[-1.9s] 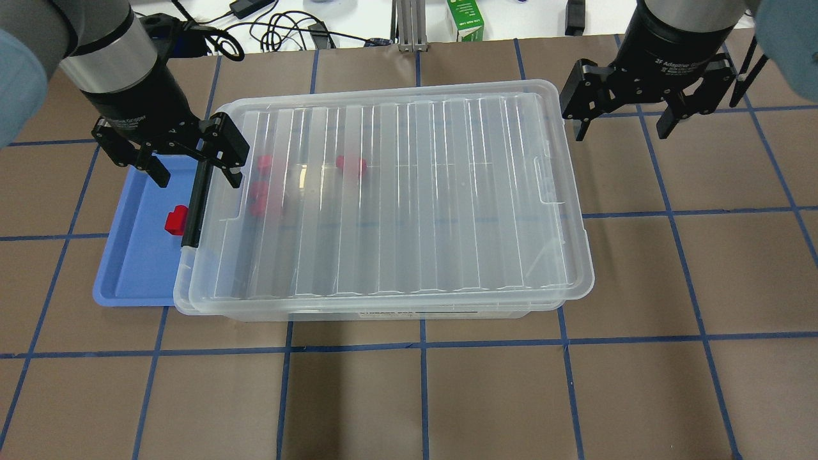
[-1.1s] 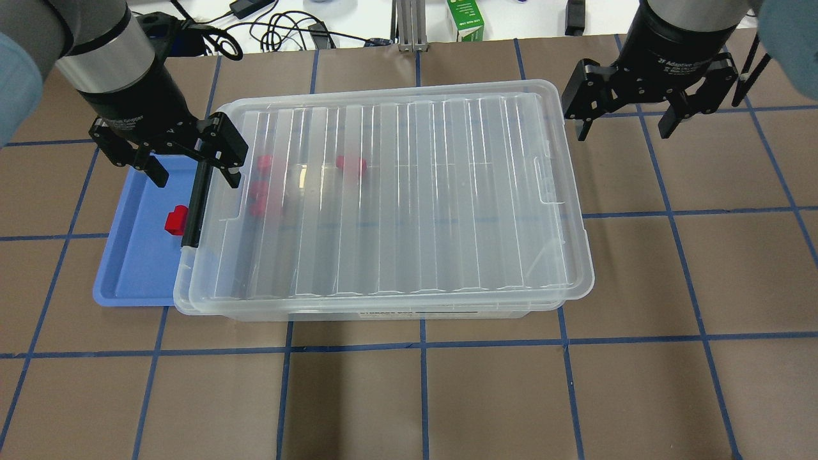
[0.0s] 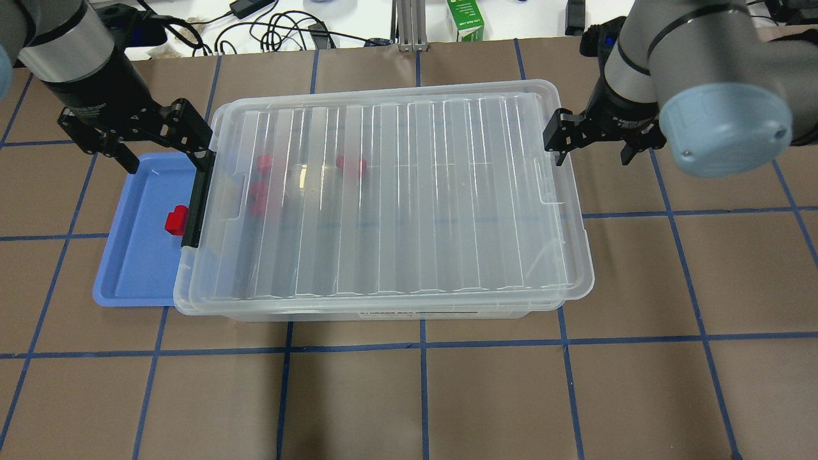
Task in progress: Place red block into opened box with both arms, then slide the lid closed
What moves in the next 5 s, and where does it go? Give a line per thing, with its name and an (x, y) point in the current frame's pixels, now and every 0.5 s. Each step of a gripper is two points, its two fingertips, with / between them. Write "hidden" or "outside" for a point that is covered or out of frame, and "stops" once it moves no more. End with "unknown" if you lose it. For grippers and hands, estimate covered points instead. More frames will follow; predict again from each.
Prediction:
red block: (176, 220) (176, 220) (176, 220) (176, 220) (176, 220) (176, 220) (170, 209) (161, 179) (164, 139) (204, 147) (263, 180)
clear ribbed plastic lid: (391, 199) (393, 199) (405, 199) (445, 197) (486, 195) (514, 194) (533, 195) (542, 196) (550, 197) stops
robot's left gripper: (139, 170)/(203, 167) (89, 161)/(146, 157) (91, 169)/(140, 168) (126, 193)/(170, 192) (145, 212)/(186, 209) (159, 222)/(194, 220) (171, 221)/(186, 220) (143, 179)/(160, 178) (136, 133)/(155, 131) (223, 147)/(243, 145) (262, 185)/(281, 183)
robot's right gripper: (560, 159)/(621, 159) (553, 178)/(609, 178) (575, 175)/(631, 176) (613, 172)/(670, 170) (653, 171)/(711, 169) (681, 174)/(739, 171) (703, 176)/(762, 172) (716, 178)/(776, 174) (725, 177)/(787, 173) (762, 152)/outside (792, 136)/outside

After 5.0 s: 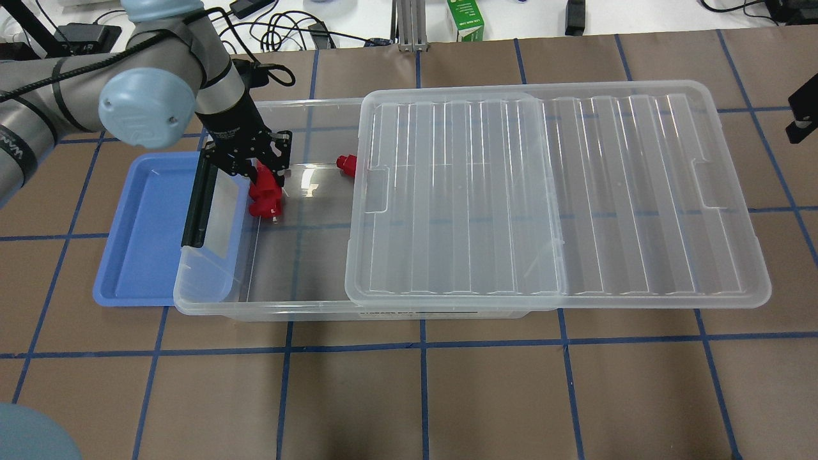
red block: (263, 180) (280, 209) (289, 220) (294, 224) stops
robot's left gripper: (262, 185)/(281, 183) (278, 214)/(295, 212) (285, 225)/(302, 222) (289, 228)/(305, 226) (278, 222)/(312, 218) (258, 185)/(304, 179) (223, 133)/(278, 125) (198, 127)/(260, 118) (182, 159)/(247, 155) (174, 179)/(239, 177) (177, 190)/(242, 189)
robot's right gripper: (792, 136)/outside (687, 130)/(768, 131) (590, 131)/(663, 134) (582, 131)/(655, 133) (583, 131)/(656, 133) (595, 126)/(669, 126) (673, 105)/(751, 103) (771, 117)/outside (804, 171)/outside (766, 214)/outside (744, 210)/(802, 208)

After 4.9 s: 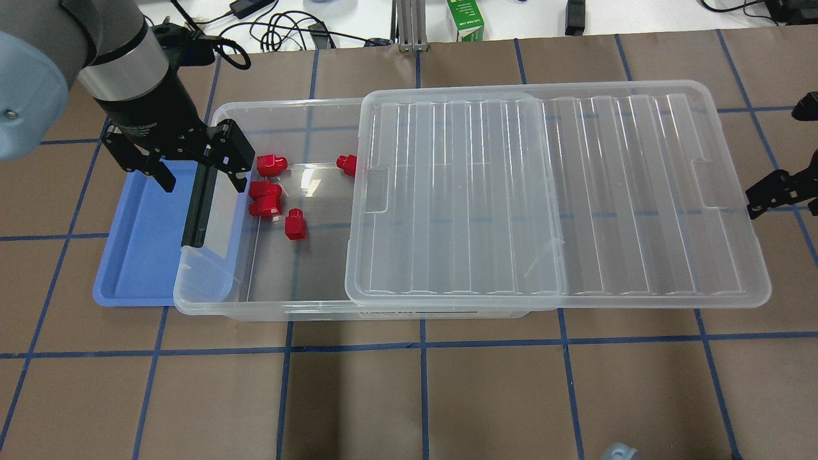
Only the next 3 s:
clear ribbed plastic lid: (552, 197) (522, 194) (468, 196) (420, 198) (396, 199) stops
robot's right gripper: (752, 213)/(811, 210) (716, 204)/(774, 203) (660, 195)/(718, 197) (607, 190)/(664, 191) (585, 189)/(641, 190) (591, 169)/(650, 168) (608, 141)/(680, 142)

